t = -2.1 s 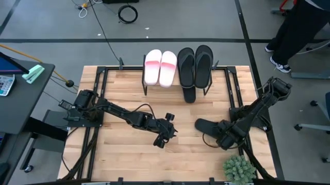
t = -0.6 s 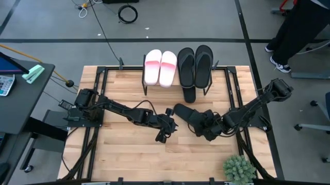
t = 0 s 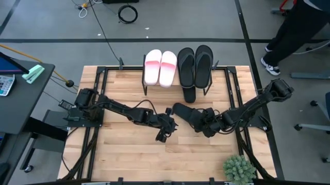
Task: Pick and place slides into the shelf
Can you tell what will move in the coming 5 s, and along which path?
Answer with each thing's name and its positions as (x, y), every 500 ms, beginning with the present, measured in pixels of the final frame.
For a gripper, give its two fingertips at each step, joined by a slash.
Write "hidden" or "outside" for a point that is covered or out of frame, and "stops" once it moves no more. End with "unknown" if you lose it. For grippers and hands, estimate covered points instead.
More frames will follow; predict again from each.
black slide sandal: (189, 115) (185, 113) (179, 111) (176, 111) (176, 111) (177, 111) (177, 111) (176, 110) (171, 105) (167, 100) (166, 100)
robot's left gripper: (178, 125)/(177, 129) (178, 114)/(178, 117) (182, 116)/(182, 119) (184, 120)/(183, 123) (177, 116)/(176, 118) (182, 109)/(179, 114) (182, 105)/(180, 110) (179, 104)/(179, 104) (170, 109)/(170, 110) (164, 91)/(164, 92) (165, 90)/(165, 91)
robot's right gripper: (197, 123)/(201, 123) (194, 119)/(197, 118) (189, 116)/(192, 115) (184, 111)/(186, 110) (187, 129)/(188, 128) (189, 137)/(189, 135) (188, 137)/(189, 135) (188, 137)/(189, 135) (190, 140)/(190, 138) stops

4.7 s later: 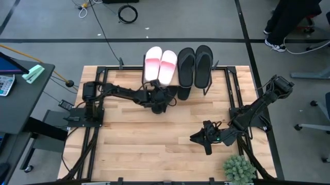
black slide sandal: (166, 98) (166, 101) (167, 104) (168, 107) (168, 109) (169, 104) (169, 91) (170, 85) stops
robot's left gripper: (163, 88)/(163, 89) (165, 92)/(166, 95) (163, 98)/(165, 103) (164, 105)/(165, 108) (170, 126)/(170, 127) (167, 128)/(167, 128) (166, 104)/(166, 104) (169, 107)/(169, 107) (162, 110)/(162, 111) (150, 118)/(150, 119) (133, 111)/(133, 112)

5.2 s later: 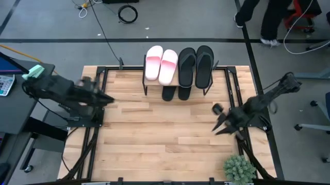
robot's left gripper: (117, 101)/(116, 103) (120, 112)/(120, 113) (121, 117)/(121, 118) (124, 119)/(123, 120) stops
robot's right gripper: (214, 136)/(211, 132) (206, 123)/(205, 120) (214, 119)/(212, 116) (212, 121)/(210, 117) (209, 121)/(208, 118) (211, 123)/(209, 120) stops

